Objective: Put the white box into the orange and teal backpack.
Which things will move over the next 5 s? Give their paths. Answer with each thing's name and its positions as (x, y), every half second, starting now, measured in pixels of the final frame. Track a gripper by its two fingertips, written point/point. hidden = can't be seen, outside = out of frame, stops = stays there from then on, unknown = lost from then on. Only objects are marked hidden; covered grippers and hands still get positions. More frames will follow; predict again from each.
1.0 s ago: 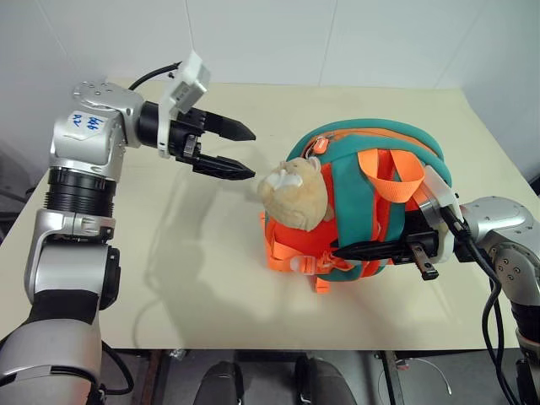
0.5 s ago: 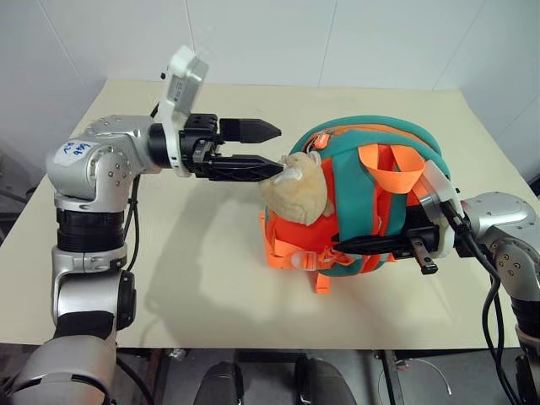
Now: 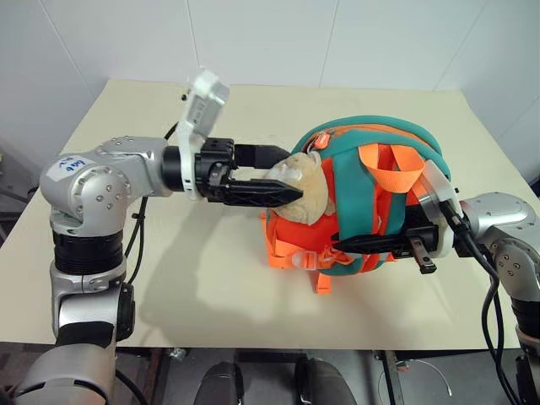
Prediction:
orange and teal backpack: (354, 194) (356, 193) (356, 196) (351, 198) (344, 200) (337, 197) (336, 196) (343, 195) (349, 193) (351, 197) (352, 197)
tan plush hamster keychain: (298, 188) (304, 189) (303, 188) (275, 164) (227, 183) (219, 203) (225, 217) (242, 224) (244, 192) (246, 214) (247, 220)
left gripper: (295, 158)/(304, 194) (307, 173)/(315, 207) (305, 178)/(310, 195) (267, 151)/(271, 167) (228, 172)/(226, 188) (222, 191)/(217, 205) (230, 206)/(226, 220) (248, 213)/(245, 226) (241, 166)/(250, 196) (222, 178)/(227, 206) (196, 153)/(201, 183)
right gripper: (331, 238)/(332, 246) (330, 236)/(332, 244) (330, 238)/(331, 246) (331, 244)/(333, 252) (332, 246)/(334, 255) (332, 245)/(334, 254) (333, 244)/(334, 251) (333, 239)/(334, 247) (332, 235)/(334, 243) (360, 218)/(349, 255) (424, 203)/(414, 239)

